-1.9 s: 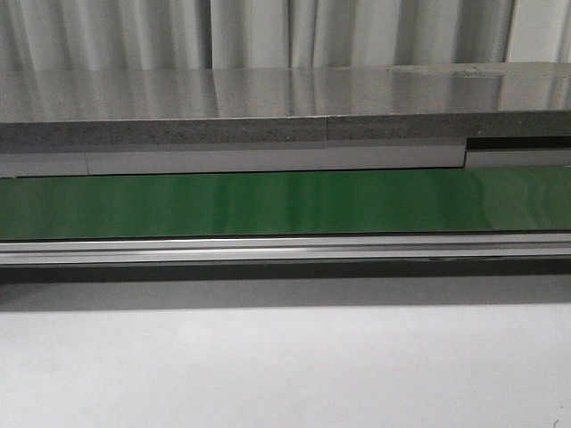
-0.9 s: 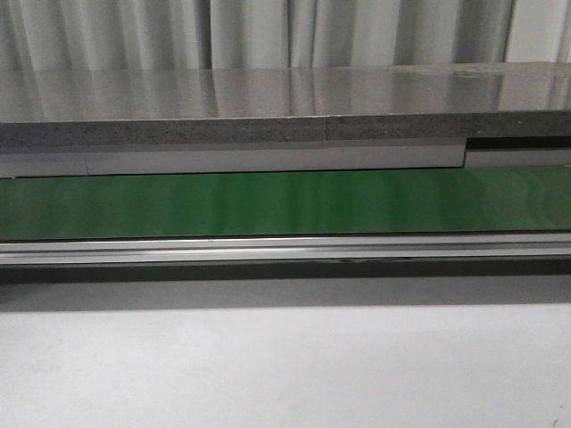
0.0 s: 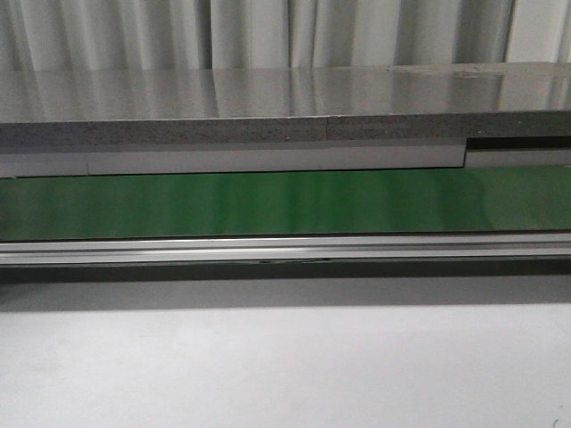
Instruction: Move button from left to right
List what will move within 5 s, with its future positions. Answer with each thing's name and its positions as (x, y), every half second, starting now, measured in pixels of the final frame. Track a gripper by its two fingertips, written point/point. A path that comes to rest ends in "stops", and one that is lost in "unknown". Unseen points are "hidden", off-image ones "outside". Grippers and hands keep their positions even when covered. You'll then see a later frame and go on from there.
black push button with yellow cap: hidden hidden (17, 200) (48, 199) (87, 199) (125, 198) (166, 197) (208, 196) (250, 195) (292, 194) (334, 193)
robot's right gripper: outside outside outside outside outside outside outside outside outside outside (556, 62)/outside

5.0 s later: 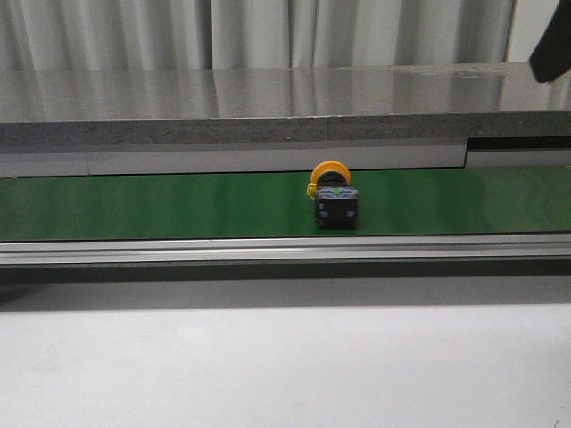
black push button with yellow cap: (334, 193) (376, 193) (421, 191) (449, 181) (438, 146) hidden hidden hidden hidden hidden hidden
robot's right gripper: (556, 62)/outside (439, 133)/(511, 143) (419, 161)/(486, 169) (424, 202)/(472, 207) (433, 133)/(473, 133) outside outside outside outside outside outside

